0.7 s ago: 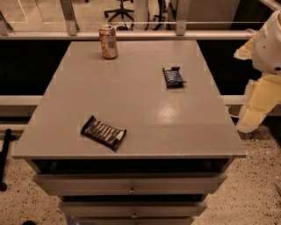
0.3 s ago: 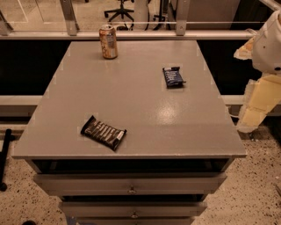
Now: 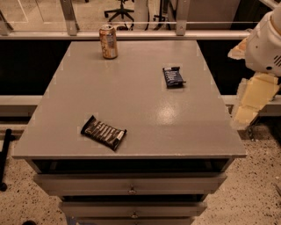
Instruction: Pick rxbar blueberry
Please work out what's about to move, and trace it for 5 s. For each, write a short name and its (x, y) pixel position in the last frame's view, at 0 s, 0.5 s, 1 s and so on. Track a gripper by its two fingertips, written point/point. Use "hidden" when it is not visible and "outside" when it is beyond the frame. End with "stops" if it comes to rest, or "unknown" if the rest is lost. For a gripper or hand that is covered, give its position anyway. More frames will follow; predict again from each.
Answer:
blue rxbar blueberry bar: (173, 77) (173, 77) (173, 77) (173, 77) (173, 77) (173, 77) (173, 77) (173, 78) (170, 83) (168, 84) (167, 74)
robot gripper: (237, 127)/(235, 110) (209, 108)/(209, 94) (190, 97)/(192, 85) (177, 91)/(180, 79) (163, 85)/(168, 73) (163, 85)/(169, 73) (164, 84)/(169, 73) (165, 79)/(166, 75) (165, 76)/(166, 73) (162, 72)/(163, 69) (166, 60)/(166, 57)

